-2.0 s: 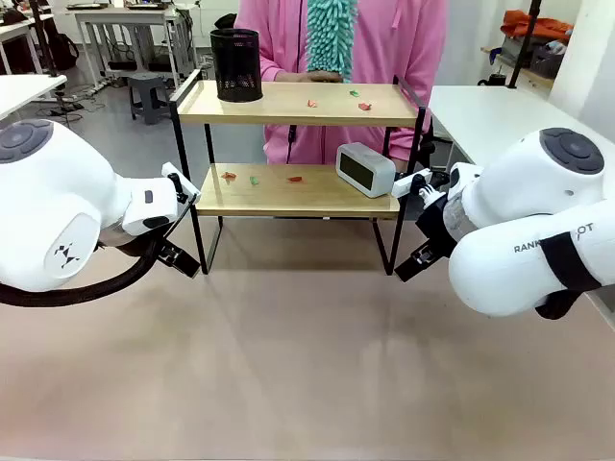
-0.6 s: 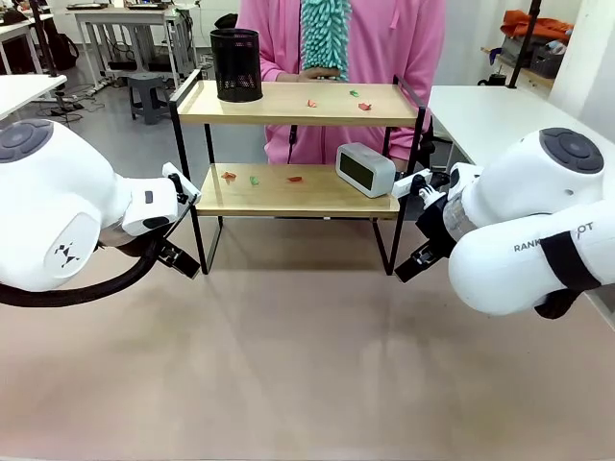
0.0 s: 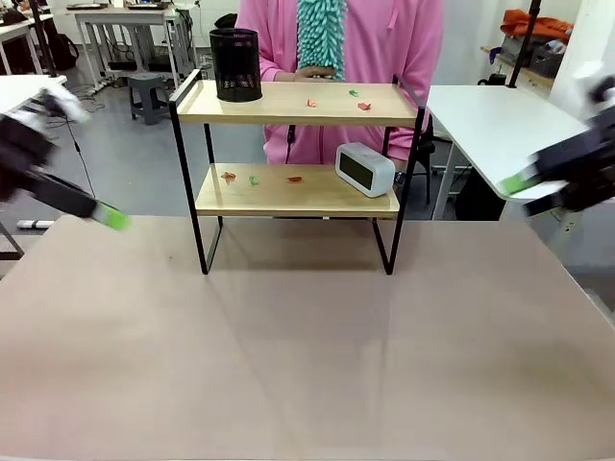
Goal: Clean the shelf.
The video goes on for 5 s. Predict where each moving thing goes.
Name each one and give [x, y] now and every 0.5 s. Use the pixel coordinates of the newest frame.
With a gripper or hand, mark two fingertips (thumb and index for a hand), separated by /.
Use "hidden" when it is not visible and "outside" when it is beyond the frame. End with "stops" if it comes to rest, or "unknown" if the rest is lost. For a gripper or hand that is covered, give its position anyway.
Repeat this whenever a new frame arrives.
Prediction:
turquoise microfiber duster: [321, 35] [280, 33] [234, 40] [166, 84] [123, 111] [117, 112] [117, 110] [119, 106] [118, 106] [117, 106] [121, 102]
hand on the left: [323, 67]/[334, 71] [289, 63]/[300, 69] [252, 61]/[261, 70] [206, 71]/[204, 77] [177, 77]/[169, 81] [174, 78]/[165, 83] [175, 77]/[166, 81] [177, 76]/[168, 79] [177, 76]/[168, 79] [177, 76]/[168, 79] [173, 97]/[175, 106]
robot's left gripper: [121, 226]/[112, 216] [18, 186]/[30, 209] [18, 186]/[30, 209] [13, 187]/[25, 209] [9, 172]/[26, 201] [31, 64]/[56, 117] [31, 64]/[54, 117] [64, 95]/[80, 145] [89, 90]/[103, 141] [98, 97]/[106, 127] [103, 102]/[109, 124]
robot's right gripper: [530, 212]/[508, 187] [595, 233]/[601, 181] stops

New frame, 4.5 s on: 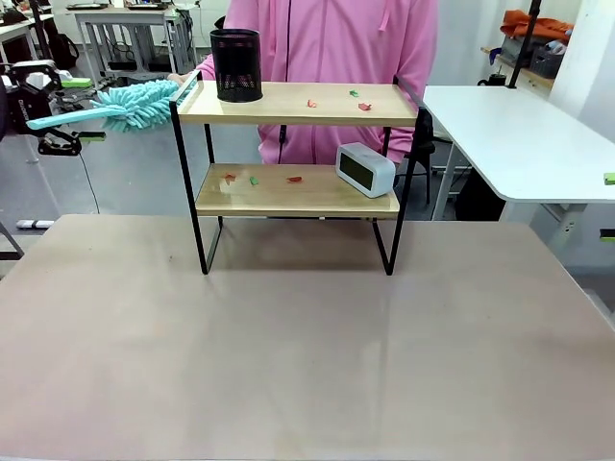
turquoise microfiber duster: [117, 106] [121, 102] [125, 99] [94, 73] [55, 63] [81, 174] [91, 222] [90, 218] [90, 218] [91, 202] [93, 125]
black mesh pen holder: [236, 65] [236, 65] [236, 65] [236, 65] [236, 65] [236, 65] [236, 65] [236, 65] [258, 26] [304, 30] [303, 29]
hand on the left: [177, 76]/[168, 79] [173, 97]/[175, 106] [169, 117]/[182, 132] [216, 149]/[224, 165] [280, 181]/[274, 195] [269, 181]/[264, 195] [263, 177]/[257, 190] [269, 46]/[227, 26] [283, 35]/[221, 7] [315, 27]/[291, 20] [313, 26]/[293, 19]
hand on the right: [382, 188]/[386, 204] [386, 194]/[389, 209] [389, 199]/[392, 214] [395, 205]/[398, 219] [400, 208]/[403, 223] [394, 206]/[398, 220] [388, 202]/[392, 215] [391, 203]/[394, 217] [393, 203]/[396, 217] [386, 200]/[390, 214] [382, 196]/[386, 210]
robot's left gripper: [98, 97]/[106, 127] [103, 102]/[109, 124] [107, 110]/[109, 117] [86, 96]/[88, 103] outside outside outside outside outside outside outside

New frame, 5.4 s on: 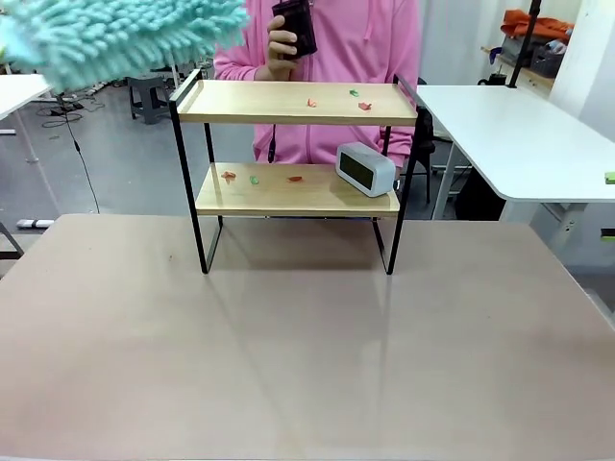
turquoise microfiber duster: [115, 34] [115, 37] [171, 42] [217, 62] [254, 79] [277, 84] [299, 90] [284, 104] [252, 117] [165, 54] [83, 84]
black mesh pen holder: [294, 28] [306, 25] [346, 17] [364, 18] [375, 22] [375, 23] [376, 25] [374, 28] stops
small orange paper scrap: [311, 103] [311, 103] [311, 103] [311, 103] [312, 103] [322, 105] [348, 111] [343, 245] [339, 278] stops
small green paper scrap: [354, 93] [354, 93] [354, 93] [354, 93] [354, 93] [354, 93] hidden hidden [401, 313] stops
red paper scrap: [364, 106] [364, 106] [364, 106] [364, 106] [364, 106] [365, 106] [367, 108] hidden [329, 291] stops
hand on the left: [306, 25]/[283, 18] [317, 21]/[296, 14] [354, 11]/[341, 3] [371, 11]/[361, 4] [381, 16]/[373, 8] [382, 19]/[373, 12] [383, 21]/[374, 15] [382, 24]/[373, 18] stops
hand on the right: [382, 197]/[386, 211] [386, 201]/[390, 215] [402, 210]/[406, 226] [406, 213]/[410, 229] [406, 214]/[411, 229] [405, 213]/[410, 228] stops
robot's left gripper: [2, 50]/[3, 59] [7, 52]/[8, 61] [149, 57]/[144, 63] [214, 87]/[207, 90] [241, 98]/[234, 101] [263, 106]/[256, 108] [279, 108]/[272, 111] [249, 118]/[244, 120] [176, 130]/[176, 133] [108, 72]/[110, 78] outside

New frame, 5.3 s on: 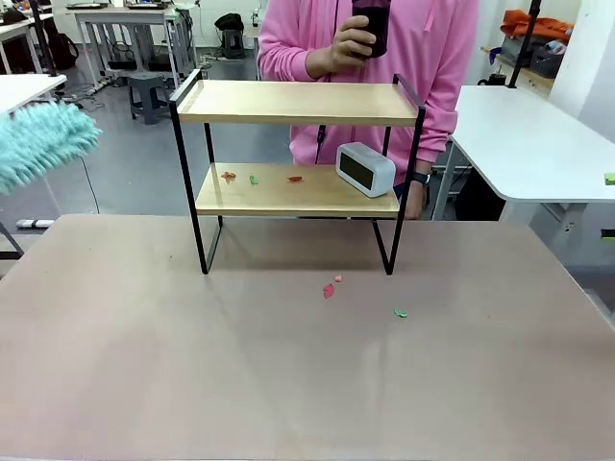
turquoise microfiber duster: [40, 146] [42, 150] [43, 153] [43, 155] [43, 155] [39, 136] [63, 150] [93, 174] [123, 197] [144, 201] [166, 206]
black mesh pen holder: [369, 28] [314, 43] [259, 59] [236, 65] stops
white digital clock: [365, 169] [365, 169] [365, 169] [365, 169] [348, 139] [328, 49] [322, 26] [320, 21] [318, 17] [335, 15] [353, 12]
hand on the left: [377, 25]/[368, 20] [331, 35]/[302, 22] [285, 44]/[237, 23] [341, 111]/[303, 116] [348, 122]/[328, 133] [310, 55]/[325, 62] [302, 34]/[325, 37] [302, 28]/[324, 28] [302, 22]/[324, 18] [319, 19]/[342, 15] [336, 15]/[360, 12]
hand on the right: [404, 210]/[407, 226] [404, 210]/[407, 226] [404, 210]/[407, 226] [404, 210]/[407, 226] [401, 209]/[404, 224] [390, 203]/[394, 217] [387, 202]/[391, 215] [387, 202]/[390, 215] [386, 202]/[390, 215] [393, 206]/[397, 220] [400, 211]/[404, 225]
robot's left gripper: outside outside outside outside outside outside outside outside [11, 259]/[11, 264] [129, 242]/[125, 246] [140, 248]/[135, 251]

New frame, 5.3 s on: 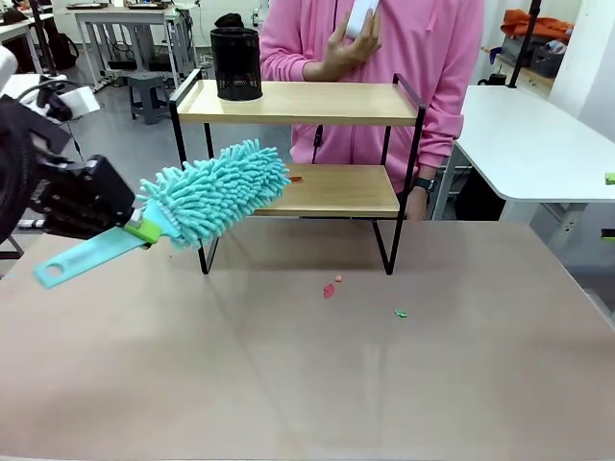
turquoise microfiber duster: [179, 208] [191, 195] [204, 181] [208, 174] [210, 179] [219, 186] [236, 194] [257, 207] [249, 238] [203, 264] [170, 218]
white digital clock: [363, 11] [365, 12] [367, 13] [368, 15] [371, 16] stops
green paper scrap: hidden hidden [254, 181] [254, 181] [254, 181] [256, 181] [271, 185] [301, 199] [317, 271] [326, 312] [326, 312]
narrow red paper scrap: [295, 179] [295, 179] [295, 179] [295, 179] [295, 179] [295, 179] [298, 180] [315, 184] [347, 229] [372, 307] [372, 307]
hand on the left: [347, 13]/[371, 10] [349, 15]/[372, 13] [350, 16]/[373, 16] [351, 17]/[373, 18] [354, 18]/[376, 19] stops
robot's left gripper: [157, 239]/[152, 243] [187, 207]/[182, 211] [194, 200]/[189, 203] [204, 192]/[199, 195] [206, 208]/[201, 211] [214, 223]/[209, 225] [231, 226]/[225, 229] [247, 240]/[242, 243] [210, 280]/[206, 282] [155, 282]/[152, 285] [90, 257]/[91, 261]

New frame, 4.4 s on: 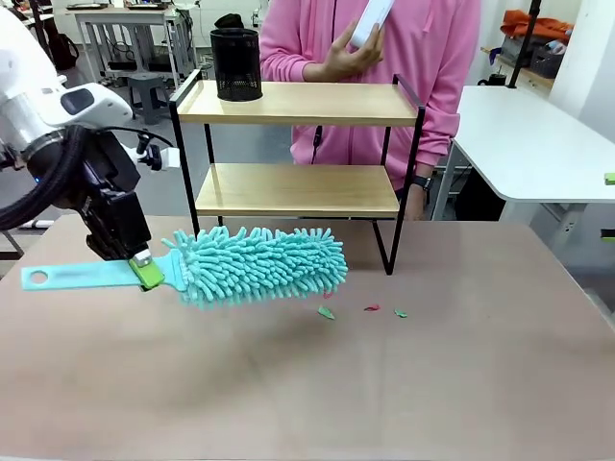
turquoise microfiber duster: [207, 270] [187, 240] [102, 129] [23, 34] [27, 140] [23, 106] [24, 109] [24, 90] [46, 50] [98, 110] [157, 230]
white digital clock: [374, 19] [374, 19] [373, 19] [372, 18] [371, 18] [370, 22] [343, 102] [327, 156] [332, 168] [338, 170] [341, 170]
hand on the left: [356, 22]/[377, 24] [356, 22]/[377, 24] [356, 21]/[377, 24] [356, 19]/[377, 22] [355, 19]/[377, 22] [351, 24]/[370, 30] [335, 89]/[333, 102] [326, 135]/[312, 152] [332, 146]/[318, 165] [334, 140]/[315, 158] [314, 152]/[297, 165]
robot's left gripper: [156, 285]/[154, 288] [121, 262]/[121, 266] outside outside outside outside outside outside outside outside outside
robot's right gripper: [599, 234]/[604, 181] [599, 234]/[604, 181] [599, 234]/[604, 181] [599, 234]/[604, 181] [599, 234]/[604, 181] [599, 234]/[604, 181] [599, 234]/[604, 181] [599, 234]/[604, 181] [600, 145]/outside [546, 136]/[574, 65] [513, 149]/[544, 76]

